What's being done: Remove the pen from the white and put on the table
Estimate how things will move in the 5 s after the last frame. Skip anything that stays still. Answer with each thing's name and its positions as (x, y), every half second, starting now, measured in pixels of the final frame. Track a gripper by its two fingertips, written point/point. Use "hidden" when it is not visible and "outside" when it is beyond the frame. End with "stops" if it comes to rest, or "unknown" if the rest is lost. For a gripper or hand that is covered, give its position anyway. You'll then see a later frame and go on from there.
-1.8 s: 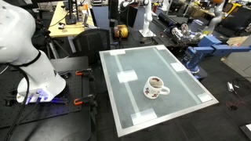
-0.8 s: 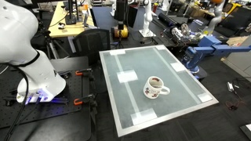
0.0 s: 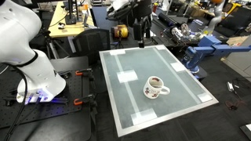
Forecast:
gripper: (142, 47)/(148, 38) (144, 60)/(153, 52) (141, 70)/(151, 63) (142, 71)/(152, 64) (144, 75)/(155, 69) (148, 77)/(160, 72) (153, 80)/(160, 77) (154, 83)/(161, 80) (154, 83)/(161, 81) (153, 85)/(160, 82) (152, 88)/(160, 85)

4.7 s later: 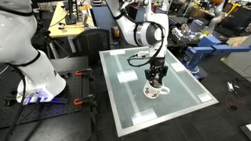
green-capped marker pen: (155, 86) (156, 87) (156, 87) (158, 83) (166, 74) (165, 61) (158, 53) (150, 50) (150, 48) (152, 46) (155, 47)
gripper: (152, 86)/(160, 83) (153, 88)/(160, 86) (156, 87)/(158, 87) (160, 84)/(162, 83) (168, 75)/(170, 74) (168, 59)/(170, 58) (158, 50)/(159, 50) (152, 49)/(152, 48) (153, 48)/(154, 47) (159, 42)/(159, 41) (159, 46)/(159, 46)

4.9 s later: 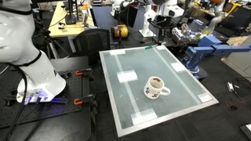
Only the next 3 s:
green-capped marker pen: (155, 46) (155, 54) (155, 59) (153, 63) stops
gripper: (159, 45)/(159, 44) (159, 53)/(159, 52) (159, 58)/(158, 57) (157, 62)/(157, 61) (159, 62)/(158, 59) (166, 50)/(165, 44) (166, 43)/(165, 37)

